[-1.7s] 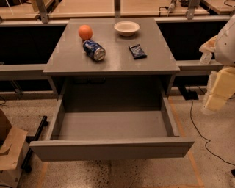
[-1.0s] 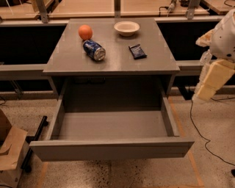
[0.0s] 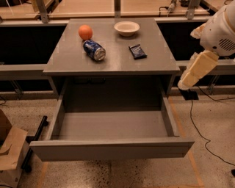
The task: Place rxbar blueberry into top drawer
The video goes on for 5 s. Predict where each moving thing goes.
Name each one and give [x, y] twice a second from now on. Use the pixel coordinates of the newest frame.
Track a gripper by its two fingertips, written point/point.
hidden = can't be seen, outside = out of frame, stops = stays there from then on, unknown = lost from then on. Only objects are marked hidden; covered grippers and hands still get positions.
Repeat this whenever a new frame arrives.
robot gripper: [182, 87]/[183, 78] [166, 67]/[167, 59] [155, 57]/[157, 50] [147, 53]/[150, 45] [140, 55]/[143, 47] [133, 59]/[138, 50] [129, 59]/[137, 50] [128, 58]/[138, 50] [130, 55]/[139, 49] [131, 53]/[139, 48] [133, 53]/[139, 48]

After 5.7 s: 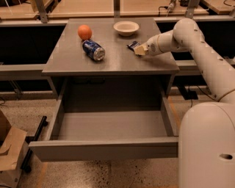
dark blue rxbar snack bar: [137, 48] [137, 48] [137, 48] [137, 49] [136, 49] [136, 49] [138, 45] [139, 41] [138, 41] [138, 42] [133, 50]
robot gripper: [136, 52]/[139, 48] [136, 52]/[139, 48] [136, 52]/[139, 48] [135, 52]/[139, 48] [134, 52]/[138, 48] [134, 52]/[138, 48] [136, 48]/[139, 44] [137, 44]/[140, 40] [137, 44]/[140, 40] [138, 45]/[140, 41] [133, 53]/[136, 48]

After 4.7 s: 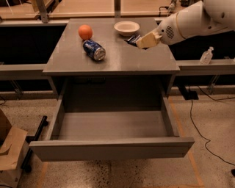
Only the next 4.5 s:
dark blue rxbar snack bar: [138, 42] [129, 55] [117, 69] [115, 71] [114, 84] [112, 103] [111, 120] [110, 127] [111, 131] [111, 133]
robot gripper: [138, 45]/[140, 41] [129, 58]/[132, 53] [117, 75]/[121, 68] [116, 77]/[119, 69] [114, 89]/[117, 82] [113, 108]/[115, 101] [112, 124]/[113, 117] [110, 130]/[113, 122] [109, 131]/[113, 122] [108, 131]/[113, 121]

